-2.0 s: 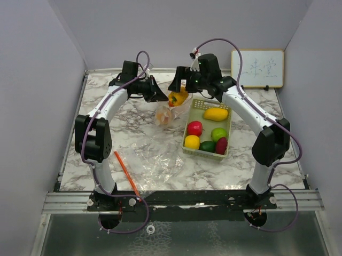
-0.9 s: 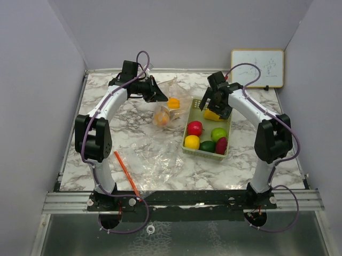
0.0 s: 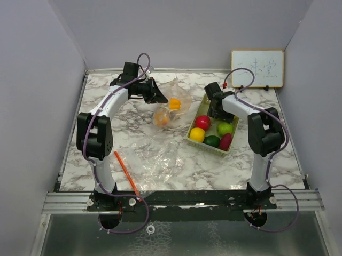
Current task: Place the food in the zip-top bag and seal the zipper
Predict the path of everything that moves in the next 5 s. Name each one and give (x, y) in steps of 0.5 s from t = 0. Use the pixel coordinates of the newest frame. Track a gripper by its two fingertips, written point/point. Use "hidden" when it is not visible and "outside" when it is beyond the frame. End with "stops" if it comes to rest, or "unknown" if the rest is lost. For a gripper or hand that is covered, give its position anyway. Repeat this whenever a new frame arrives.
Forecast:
yellow mango: hidden (227, 114) (228, 112) (229, 111) (230, 110) (230, 110) (231, 109) (230, 108) (224, 109) (224, 107) (222, 105)
red apple: (203, 123) (203, 122) (205, 121) (207, 117) (208, 115) (208, 116) (208, 115) (210, 113) (209, 114) stops
green apple: (225, 129) (224, 127) (223, 126) (224, 124) (224, 124) (223, 124) (224, 123) (226, 120) (221, 123) stops
yellow lemon: (197, 135) (197, 135) (198, 134) (201, 130) (202, 128) (202, 128) (202, 127) (205, 125) (204, 128) stops
dark green avocado: (212, 142) (212, 142) (212, 141) (214, 138) stops
purple sweet potato: (226, 142) (226, 142) (226, 142) (227, 140) stops
robot's right gripper: (216, 116)/(230, 120) (219, 106)/(238, 111) (218, 106)/(236, 111) (219, 107)/(234, 116) (221, 112)/(233, 120) (224, 99)/(240, 108) (221, 100)/(240, 99) (222, 103)/(239, 99) (220, 108)/(237, 104) (216, 112)/(232, 107) (215, 112)/(227, 109)

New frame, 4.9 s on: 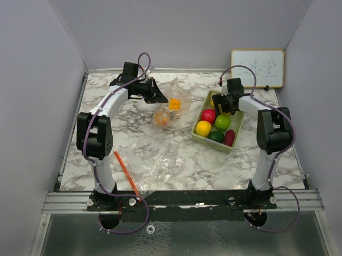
clear polka-dot zip bag: (172, 102) (172, 102) (172, 102) (172, 105) (170, 104) (170, 104) (169, 107) (170, 106) (182, 92) (166, 105) (171, 108)
yellow bell pepper: (174, 104) (174, 104) (174, 104) (173, 105) (169, 109) (169, 109) (169, 110) (166, 110) (178, 94) (157, 111) (166, 115)
orange-red peach: (161, 118) (161, 118) (161, 118) (159, 119) (158, 119) (158, 119) (155, 118) (156, 120) (167, 92) (143, 107) (152, 114)
yellow mango: (222, 106) (221, 102) (171, 84) (174, 91) (174, 103) (175, 103) (177, 107) (173, 106) (189, 99) (171, 117) (181, 117)
robot's left gripper: (168, 101)/(168, 101) (168, 101)/(168, 101) (168, 101)/(168, 101) (168, 100)/(168, 100) (168, 99)/(168, 99) (168, 98)/(168, 98) (169, 97)/(169, 97) (162, 100)/(171, 95) (141, 79)/(151, 81) (157, 80)/(162, 86) (169, 87)/(171, 93)
robot's right gripper: (215, 113)/(229, 109) (216, 108)/(228, 105) (168, 91)/(179, 86) (168, 96)/(182, 93) (171, 77)/(188, 78) (174, 81)/(182, 82) (176, 88)/(179, 89) (179, 78)/(181, 78) (176, 65)/(177, 65) (166, 77)/(166, 76) (166, 81)/(166, 80)

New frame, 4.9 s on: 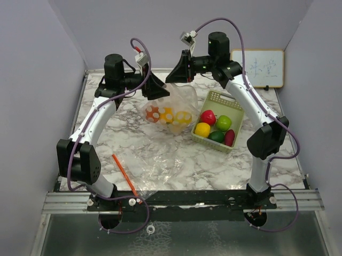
clear polka-dot zip bag: (171, 108) (169, 108) (167, 108) (158, 112) (173, 105) (173, 105) (174, 108) (174, 108) (175, 108) (174, 106) (165, 100)
clear bag with orange zipper: (149, 166) (149, 166) (149, 166) (150, 167) (161, 154) (162, 152) stops
yellow bell pepper: (166, 115) (163, 115) (164, 114) (154, 120) (165, 107) (165, 109) (167, 110) (167, 112) (168, 112) (168, 110) (160, 105)
orange-red peach: (153, 114) (148, 115) (149, 113) (139, 118) (154, 100) (154, 103) (154, 106) (155, 106) (156, 106) (156, 105) (147, 101)
yellow mango: (182, 118) (178, 116) (178, 116) (167, 123) (174, 116) (176, 116) (179, 118) (181, 118) (181, 118) (181, 116) (174, 111)
robot's left gripper: (167, 86)/(170, 93) (171, 88)/(171, 88) (163, 87)/(163, 87) (161, 86)/(161, 87) (158, 75)/(166, 85) (163, 80)/(170, 94) (174, 83)/(177, 99) (177, 91)/(177, 91) (177, 90)/(177, 90) (175, 87)/(175, 87) (170, 81)/(170, 81)
robot's right gripper: (166, 80)/(166, 79) (166, 81)/(166, 80) (167, 87)/(167, 86) (166, 83)/(166, 82) (169, 79)/(169, 78) (170, 82)/(170, 81) (171, 82)/(171, 81) (171, 83)/(171, 82) (172, 85)/(172, 81) (174, 81)/(174, 81) (172, 80)/(172, 79)

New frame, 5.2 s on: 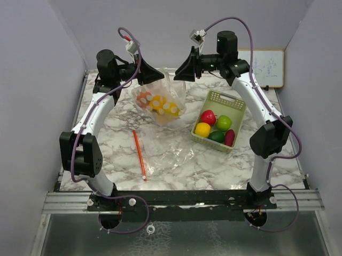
clear polka-dot zip bag: (161, 98) (162, 95) (161, 98) (161, 97) (161, 97) (161, 96) (161, 94) (161, 94) (161, 97) (173, 101) (167, 106)
yellow bell pepper: (157, 103) (157, 100) (156, 104) (156, 102) (157, 101) (157, 100) (158, 98) (156, 98) (156, 102) (167, 104) (161, 110)
orange-red peach: (144, 99) (144, 95) (143, 99) (143, 98) (144, 97) (143, 97) (144, 96) (143, 96) (143, 96) (157, 97) (148, 107)
yellow mango: (170, 109) (171, 106) (171, 109) (171, 108) (171, 107) (172, 104) (173, 102) (172, 102) (169, 108) (176, 112) (176, 116)
robot's left gripper: (165, 76)/(165, 76) (165, 74)/(165, 74) (166, 77)/(166, 77) (166, 76)/(166, 76) (166, 74)/(166, 74) (164, 74)/(164, 74) (164, 70)/(164, 70) (161, 67)/(161, 67) (160, 66)/(161, 71) (168, 73)/(167, 83) (172, 81)/(171, 84)
robot's right gripper: (174, 78)/(175, 73) (172, 70)/(173, 63) (166, 71)/(166, 66) (166, 71)/(166, 68) (166, 72)/(166, 71) (166, 72)/(166, 71) (166, 69)/(166, 69) (164, 68)/(164, 68) (167, 69)/(166, 69) (169, 78)/(168, 77) (171, 78)/(170, 77)

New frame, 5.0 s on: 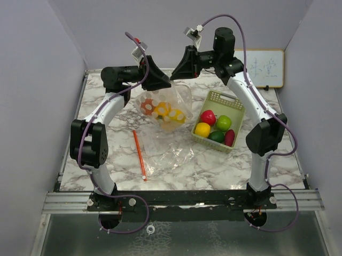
clear polka-dot zip bag: (167, 106) (162, 102) (157, 100) (152, 97) (140, 98) (129, 105) (136, 114) stops
clear bag with orange zipper: (162, 152) (162, 152) (162, 152) (162, 152) (162, 152) (162, 152) (162, 152) (162, 152) (162, 152) (164, 152) (169, 143)
yellow bell pepper: (161, 110) (158, 108) (154, 107) (151, 104) (140, 102) (126, 106) (135, 116) stops
orange-red peach: (148, 107) (144, 105) (140, 107) (137, 108) (127, 107) (115, 114) (125, 127) (126, 127) (126, 127) (125, 127) (127, 125)
yellow mango: (176, 116) (172, 114) (169, 111) (165, 105) (151, 101) (136, 100) (143, 108) stops
robot's left gripper: (172, 80)/(171, 84) (169, 82)/(169, 82) (151, 70)/(151, 70) (139, 74)/(139, 74) (130, 70)/(130, 70) (122, 71)/(127, 69) (112, 102)/(125, 96) (109, 108)/(123, 101) (108, 109)/(122, 101) (111, 110)/(126, 103) (123, 106)/(134, 100)
robot's right gripper: (171, 78)/(170, 77) (171, 81)/(171, 80) (174, 88)/(174, 88) (185, 93)/(186, 92) (179, 94)/(191, 89) (151, 126)/(163, 116) (140, 149)/(154, 139) (143, 159)/(157, 149) (139, 157)/(153, 148) (145, 155)/(151, 151) (158, 140)/(158, 139)

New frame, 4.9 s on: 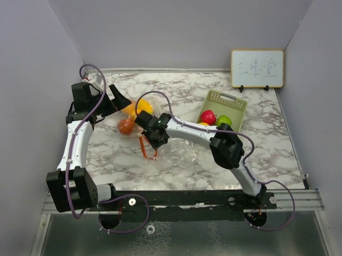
clear polka-dot zip bag: (137, 114) (136, 109) (136, 106) stops
clear bag with orange zipper: (168, 148) (170, 120) (172, 104) (171, 100) (169, 98) (152, 92) (152, 92) (161, 95) (165, 98) stops
yellow bell pepper: (136, 116) (140, 109) (142, 105) stops
orange-red peach: (126, 126) (135, 121) (140, 117) stops
yellow mango: (144, 107) (143, 100) (142, 96) stops
red apple: (208, 118) (208, 118) (208, 118) (208, 118) (208, 118) (208, 118) (208, 118) (208, 118) (208, 118) (206, 112) (193, 85)
robot's left gripper: (118, 108)/(131, 102) (130, 98)/(136, 92) (139, 91)/(141, 85) (150, 95)/(151, 90) (156, 94)/(157, 92) (141, 85)/(141, 85) (148, 88)/(148, 88) (163, 91)/(163, 91) (172, 96)/(172, 96) stops
robot's right gripper: (156, 147)/(157, 146) (161, 98)/(162, 97) (160, 93)/(161, 92) (160, 88)/(161, 87) (161, 89)/(161, 89) (179, 80)/(179, 80) (176, 91)/(193, 88) (204, 104)/(221, 105) (202, 116)/(219, 116) (205, 119)/(214, 119) (194, 91)/(204, 90)

